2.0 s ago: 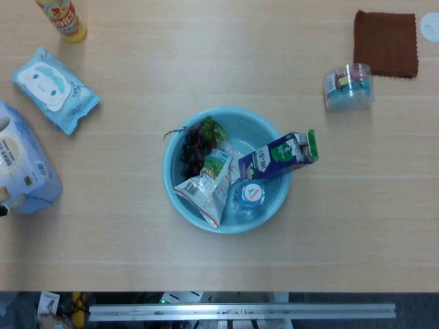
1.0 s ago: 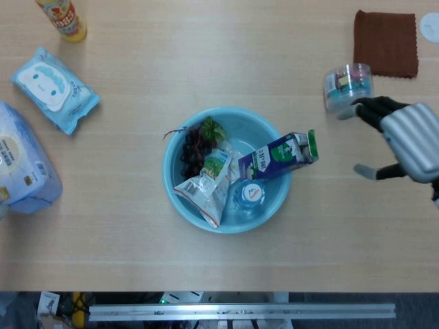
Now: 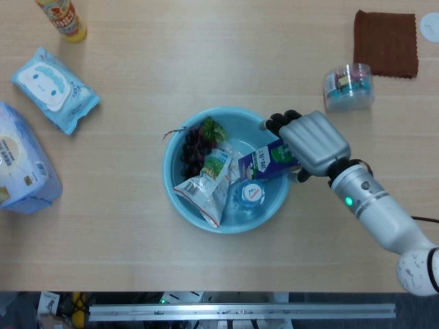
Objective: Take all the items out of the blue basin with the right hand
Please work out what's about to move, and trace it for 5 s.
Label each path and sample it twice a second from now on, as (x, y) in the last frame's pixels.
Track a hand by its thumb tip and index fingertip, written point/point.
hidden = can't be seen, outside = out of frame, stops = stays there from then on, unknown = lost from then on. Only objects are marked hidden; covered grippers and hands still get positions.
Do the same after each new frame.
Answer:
purple carton: (278, 156) (276, 156) (279, 154) (322, 120) (342, 99) (323, 104) (308, 118) (308, 121) stops
right robot hand: (289, 176)/(261, 127) (285, 170)/(273, 143) (286, 166)/(285, 151) (333, 134)/(338, 119) (352, 114)/(360, 100) (328, 118)/(331, 102) (315, 141)/(304, 86) (297, 174)/(268, 100) (283, 214)/(238, 150) (273, 222)/(230, 165) (262, 217)/(234, 180)

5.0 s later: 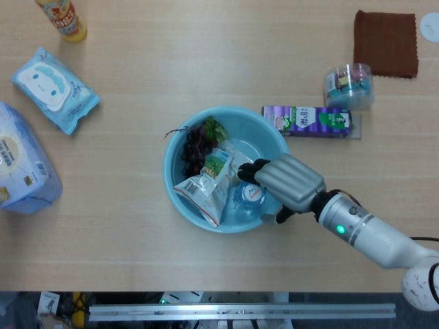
small water bottle: (250, 194) (252, 196) (254, 176) (278, 111) (300, 78) (298, 78) (295, 80) (291, 76) stops
right robot hand: (262, 217)/(234, 180) (263, 212)/(239, 183) (263, 192)/(241, 164) (289, 129)/(271, 93) (305, 91)/(295, 58) (301, 87)/(293, 59) (298, 93)/(291, 56) (295, 108)/(284, 39) (270, 157)/(235, 84) (252, 195)/(202, 136) (241, 207)/(188, 158)

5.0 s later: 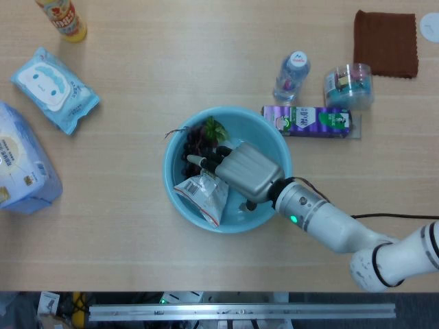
white snack bag: (215, 180) (217, 186) (222, 180) (237, 123) (236, 83) (227, 81) (215, 81) (210, 82) stops
bunch of dark grapes: (200, 147) (201, 149) (206, 156) stops
right robot hand: (241, 207)/(188, 158) (227, 202)/(199, 173) (226, 189)/(209, 167) (238, 134)/(227, 109) (234, 93)/(225, 65) (230, 95)/(211, 59) (226, 144)/(195, 105) (221, 182)/(186, 144) (223, 188)/(186, 151) (223, 189)/(187, 154) (226, 192)/(192, 162)

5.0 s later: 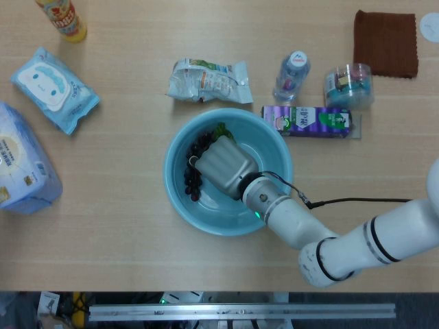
bunch of dark grapes: (205, 156) (205, 156) (212, 161) (217, 164) (217, 164) (217, 164) (219, 165) (223, 167) (222, 171) (218, 167) (216, 154)
right robot hand: (226, 192)/(192, 162) (212, 187)/(177, 154) (216, 190)/(186, 160) (222, 186)/(193, 154) (219, 188)/(188, 156) (217, 191)/(187, 160) (218, 187)/(193, 160) (219, 184)/(198, 164) (217, 181)/(200, 164) (218, 175)/(199, 158) (221, 161)/(202, 143)

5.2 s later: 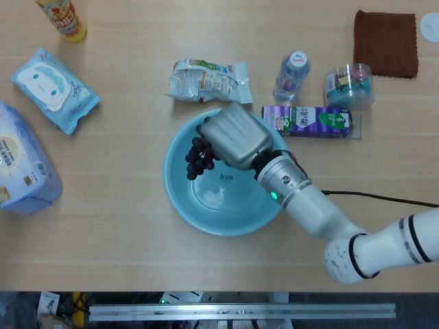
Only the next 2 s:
bunch of dark grapes: (216, 147) (239, 93) (233, 88) (238, 109) (238, 109)
right robot hand: (223, 155)/(204, 136) (245, 107)/(232, 79) (241, 94)/(222, 53) (268, 87)/(242, 26) (372, 99)/(358, 56)

